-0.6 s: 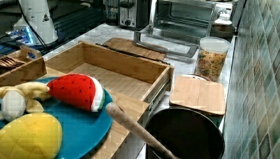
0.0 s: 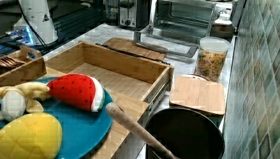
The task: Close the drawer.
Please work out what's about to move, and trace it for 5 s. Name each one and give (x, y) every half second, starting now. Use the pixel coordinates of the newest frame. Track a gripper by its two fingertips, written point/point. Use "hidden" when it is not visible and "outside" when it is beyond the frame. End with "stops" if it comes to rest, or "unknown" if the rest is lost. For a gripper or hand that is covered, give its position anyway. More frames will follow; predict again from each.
wooden drawer with black handle: (112, 77) (112, 77) (112, 77) (112, 77) (112, 77) (112, 77) (111, 78) (103, 85) (91, 95) (75, 110) (72, 113)
robot gripper: outside outside (147, 15)/(149, 16) (143, 29)/(145, 29) (136, 52)/(139, 52) (134, 55)/(137, 55) (132, 58)/(135, 58) (125, 63)/(128, 63) (115, 71)/(118, 72) (100, 83)/(103, 84) (97, 86)/(100, 87)

